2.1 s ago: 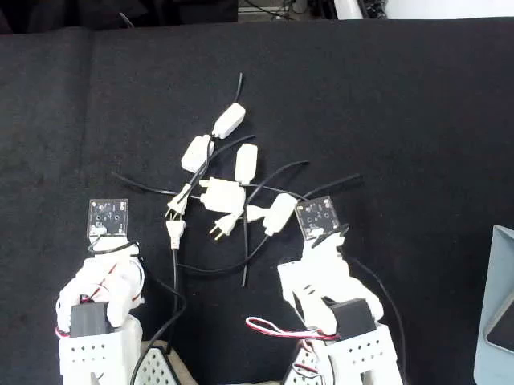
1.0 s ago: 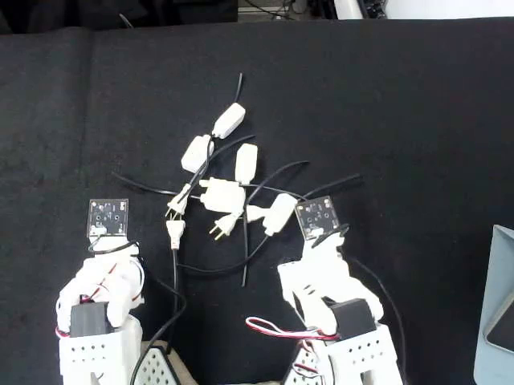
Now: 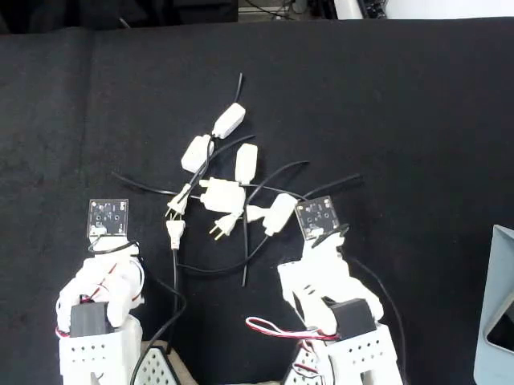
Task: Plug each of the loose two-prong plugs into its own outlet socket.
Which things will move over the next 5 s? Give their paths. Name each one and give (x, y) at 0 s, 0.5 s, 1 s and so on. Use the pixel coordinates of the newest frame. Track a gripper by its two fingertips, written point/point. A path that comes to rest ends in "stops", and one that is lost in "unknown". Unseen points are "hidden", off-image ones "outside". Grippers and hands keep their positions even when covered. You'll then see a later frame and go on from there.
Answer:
white outlet socket with black cord: (222, 197) (222, 197) (222, 197) (222, 197) (222, 197) (222, 197) (222, 198) (219, 202) (216, 206) stops
left gripper: (117, 247)/(122, 247) (89, 245)/(94, 244) stops
right gripper: (300, 242)/(305, 241) (300, 242)/(305, 241) (305, 215)/(334, 218) (263, 201)/(294, 198) (218, 212)/(247, 203) (220, 211)/(248, 205) (221, 210)/(248, 207) (222, 209)/(249, 207) (222, 209)/(249, 206) (223, 208)/(248, 206) (224, 208)/(244, 207)

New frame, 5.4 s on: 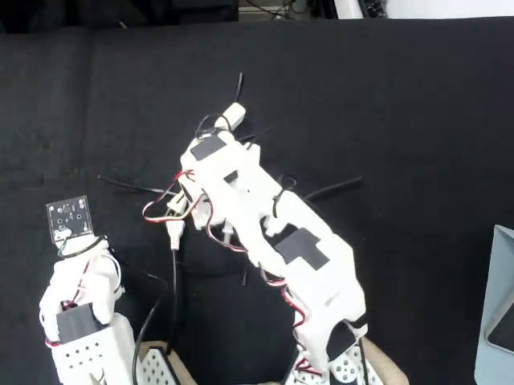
white two-prong plug with black cord: (229, 227) (234, 228) (230, 226) (230, 228) (230, 225) (252, 223) (299, 232) (304, 237) stops
right gripper: (225, 207)/(242, 207) (227, 207)/(240, 207) (233, 204)/(240, 205) (230, 205)/(237, 205) (229, 202)/(235, 203) (249, 200)/(255, 200) (295, 209)/(301, 209) (299, 214)/(305, 214) (302, 217)/(308, 217) (300, 217)/(308, 217) (294, 223)/(312, 223)

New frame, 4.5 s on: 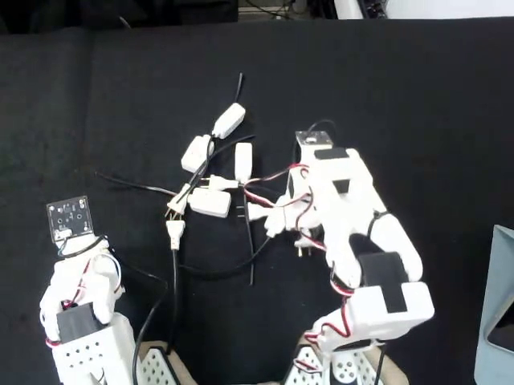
white two-prong plug with black cord: (305, 237) (304, 237) (301, 242) (297, 243) (296, 244) (297, 241) (292, 220) hidden hidden (209, 245) (212, 247)
left gripper: (89, 244)/(94, 244) (89, 244)/(94, 244) (89, 244)/(94, 244) (89, 244)/(94, 244) (89, 244)/(94, 244) (89, 244)/(94, 244) (92, 217)/(96, 217) (94, 172)/(98, 172) (130, 181)/(133, 183) (166, 191)/(169, 194) (190, 203)/(192, 208)
right gripper: (300, 217)/(308, 217) (294, 223)/(312, 223) (288, 227)/(308, 227) (291, 228)/(302, 228) (291, 228)/(299, 228) (292, 225)/(300, 225) (286, 205)/(293, 205) (243, 210)/(251, 207) (225, 224)/(233, 219) (206, 237)/(215, 230) (202, 243)/(211, 237)

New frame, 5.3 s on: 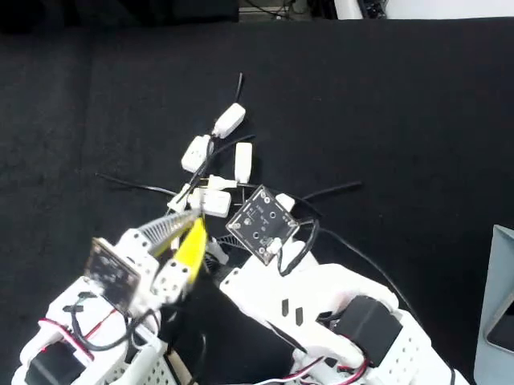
white two-prong plug with black cord: (215, 249) (220, 253) (240, 223) hidden hidden hidden hidden hidden hidden hidden hidden
left gripper: (200, 211)/(202, 217) (214, 221)/(218, 225) (161, 201)/(171, 204) (147, 208)/(161, 217) (142, 211)/(157, 224) (131, 197)/(150, 208) (130, 188)/(148, 201) (133, 184)/(147, 201) (140, 184)/(154, 201) (148, 183)/(162, 202) (156, 183)/(168, 200)
right gripper: (206, 245)/(214, 239) (212, 247)/(221, 241) (233, 218)/(241, 214) (259, 199)/(267, 196) (269, 194)/(277, 193) stops

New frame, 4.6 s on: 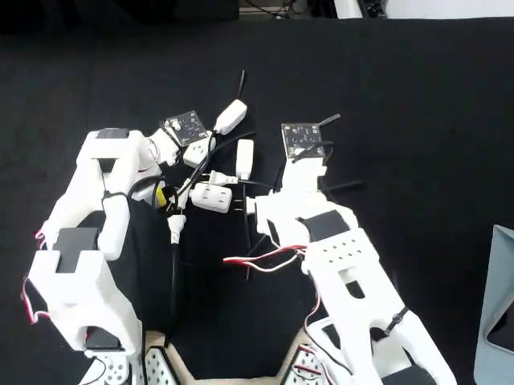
white outlet socket with black cord: (211, 197) (212, 197) (213, 197) (209, 200) (195, 208) (191, 206) stops
white two-prong plug with black cord: (180, 196) (181, 196) (182, 200) (179, 211) (170, 225) (168, 224) (169, 225) (169, 225) (168, 225) (165, 226) (163, 226)
white two-prong plug with black cord: (176, 227) (176, 227) (176, 228) (175, 241) (173, 256) stops
left gripper: (149, 183)/(163, 202) (157, 183)/(169, 200) (163, 189)/(169, 201) (156, 205)/(161, 211) (142, 226)/(147, 230) (138, 232)/(143, 235) (142, 227)/(147, 231) (163, 208)/(168, 211) (178, 199)/(183, 202) (177, 194)/(182, 197) (177, 189)/(181, 192)

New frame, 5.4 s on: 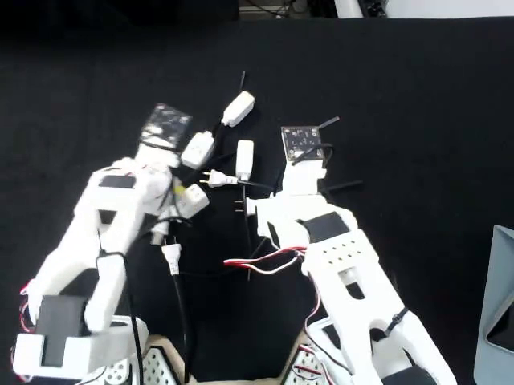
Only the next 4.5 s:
white outlet socket with black cord: (239, 109) (240, 110) (244, 112) (244, 113) (244, 113) (244, 113) (245, 113) (246, 115) (251, 117) (251, 117)
left gripper: (176, 184)/(181, 188) (144, 191)/(149, 194) (126, 206)/(131, 208) (124, 214)/(128, 217) stops
right gripper: (269, 197)/(277, 196) (254, 194)/(262, 192) (216, 188)/(223, 185) (189, 183)/(196, 179) (188, 179)/(196, 175) (197, 182)/(205, 178) (197, 182)/(204, 178) (195, 183)/(202, 179) stops

